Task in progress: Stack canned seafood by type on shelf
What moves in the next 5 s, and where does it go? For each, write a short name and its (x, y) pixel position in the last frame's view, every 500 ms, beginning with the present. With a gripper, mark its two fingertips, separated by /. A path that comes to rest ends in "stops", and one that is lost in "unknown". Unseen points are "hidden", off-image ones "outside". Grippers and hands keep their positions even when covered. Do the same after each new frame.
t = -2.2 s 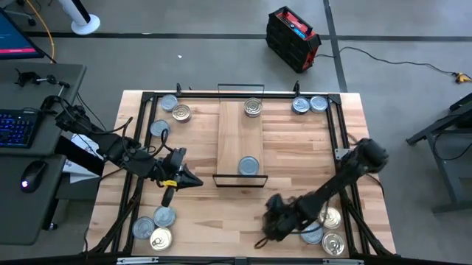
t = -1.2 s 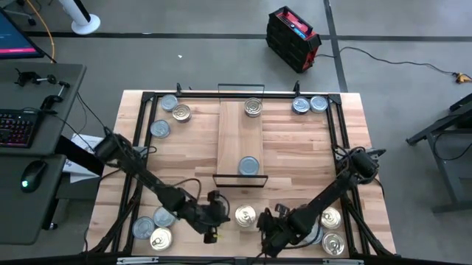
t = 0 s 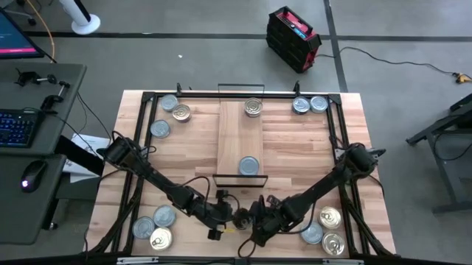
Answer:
gold-lidded can with blue label: (242, 219) (235, 220) (236, 220) (238, 219) (237, 218) hidden hidden hidden hidden (258, 120) hidden
robot's left gripper: (233, 218)/(233, 218) (224, 217)/(224, 217) (233, 207)/(233, 207) (240, 205)/(240, 205) (215, 196)/(215, 196) (211, 210)/(211, 210) (203, 196)/(203, 196) (194, 167)/(194, 167) (196, 169)/(196, 169) (204, 131)/(204, 131) (204, 113)/(204, 113)
robot's right gripper: (254, 221)/(254, 221) (250, 217)/(250, 217) (251, 213)/(251, 213) (255, 215)/(255, 215) (236, 221)/(237, 211) (240, 225)/(239, 209) (247, 224)/(247, 215) (284, 215)/(287, 206) (285, 158)/(291, 152) (252, 124)/(254, 117) (239, 117)/(239, 110)

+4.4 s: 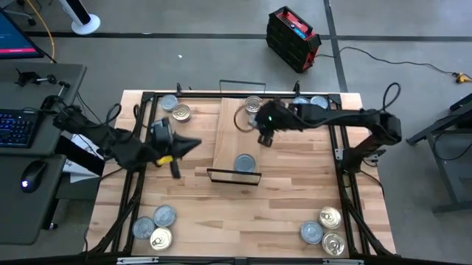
gold-lidded can with blue label: (258, 120) hidden hidden hidden hidden (232, 110) stops
robot's left gripper: (203, 138)/(203, 138) (204, 114)/(204, 114) (204, 112)/(204, 112) (204, 113)/(204, 113) (204, 114)/(204, 114) (205, 127)/(205, 127) (212, 145)/(212, 145) (209, 144)/(209, 144) (202, 153)/(202, 153) (201, 166)/(201, 166) (208, 173)/(208, 173)
robot's right gripper: (256, 126)/(259, 119) (241, 119)/(241, 112) (233, 113)/(233, 106) (237, 118)/(236, 106) (236, 119)/(236, 107) (237, 119)/(237, 118) (240, 121)/(240, 121) (235, 117)/(235, 117) (242, 118)/(242, 118) (254, 122)/(254, 122) (280, 138)/(280, 138)

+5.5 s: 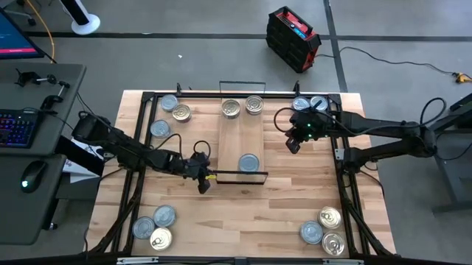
robot's left gripper: (217, 175)/(217, 175) (214, 174)/(214, 174) (207, 164)/(207, 164) (199, 179)/(199, 179) (194, 202)/(194, 202) (193, 221)/(193, 221) (212, 233)/(212, 233) (224, 219)/(224, 219) stops
robot's right gripper: (286, 135)/(286, 135) (289, 135)/(289, 135) (289, 135)/(289, 135) (285, 147)/(285, 147) (287, 186)/(287, 186) (284, 223)/(284, 223) (298, 236)/(298, 236) (322, 218)/(322, 218) (324, 218)/(324, 218) (330, 215)/(330, 215) (325, 209)/(325, 209)

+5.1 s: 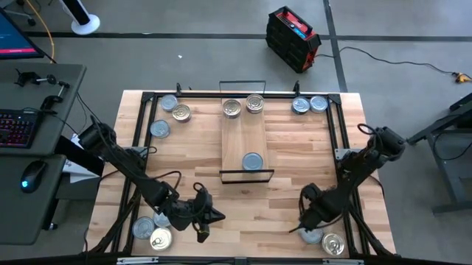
gold-lidded can with blue label: hidden hidden hidden (252, 220) (252, 220) (252, 220) (250, 220) (247, 222) (244, 222) stops
robot's left gripper: (225, 218)/(225, 218) (216, 218)/(216, 218) (215, 225)/(215, 225) (227, 222)/(227, 222) (242, 226)/(242, 226) (245, 219)/(245, 219) (242, 219)/(242, 219) (239, 219)/(239, 219) (235, 218)/(235, 218) (222, 209)/(222, 209) (206, 223)/(206, 223)
robot's right gripper: (318, 206)/(318, 206) (293, 206)/(293, 206) (265, 220)/(265, 220) (248, 220)/(248, 220) (272, 230)/(272, 230) (267, 221)/(267, 221) (263, 219)/(263, 219) (258, 220)/(258, 220) (254, 222)/(254, 222) (253, 222)/(253, 222) (244, 229)/(243, 217)

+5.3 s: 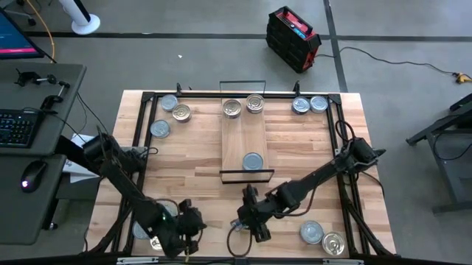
gold-lidded can with blue label: (240, 223) (240, 223) (239, 223) (239, 223) hidden hidden hidden (257, 102) hidden hidden hidden
robot's left gripper: (207, 226)/(207, 226) (216, 226)/(216, 226) (215, 226)/(215, 226) (193, 179)/(193, 179) (200, 171)/(200, 171) (211, 145)/(211, 145) (218, 116)/(218, 116) (226, 132)/(226, 132) (222, 129)/(222, 129) (208, 112)/(208, 112) (209, 115)/(209, 115)
robot's right gripper: (246, 228)/(242, 212) (247, 229)/(241, 214) (245, 227)/(241, 215) (253, 228)/(252, 218) (293, 216)/(295, 207) (293, 157)/(297, 150) (270, 107)/(271, 99) (265, 103)/(265, 95) (260, 100)/(261, 92) (257, 102)/(257, 93) (256, 103)/(256, 94)

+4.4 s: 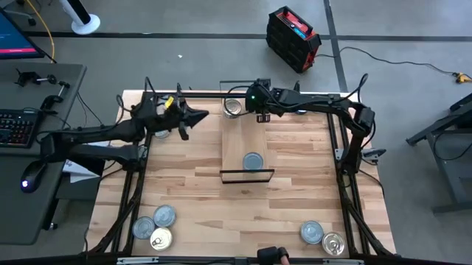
robot's left gripper: (209, 113)/(209, 113) (209, 115)/(209, 115) (209, 115)/(209, 115) (209, 116)/(209, 116) (209, 118)/(209, 118) (209, 119)/(209, 119) (209, 128)/(209, 128) (208, 128)/(208, 128) (192, 115)/(192, 115) (183, 112)/(183, 112) (184, 119)/(184, 119)
robot's right gripper: (257, 102)/(257, 93) (255, 103)/(256, 94) (255, 103)/(256, 94) (255, 105)/(256, 92) (254, 110)/(255, 94) (256, 108)/(257, 92) (254, 113)/(258, 97) (268, 128)/(273, 113) (284, 137)/(285, 134) (296, 134)/(296, 134) (293, 132)/(293, 132)

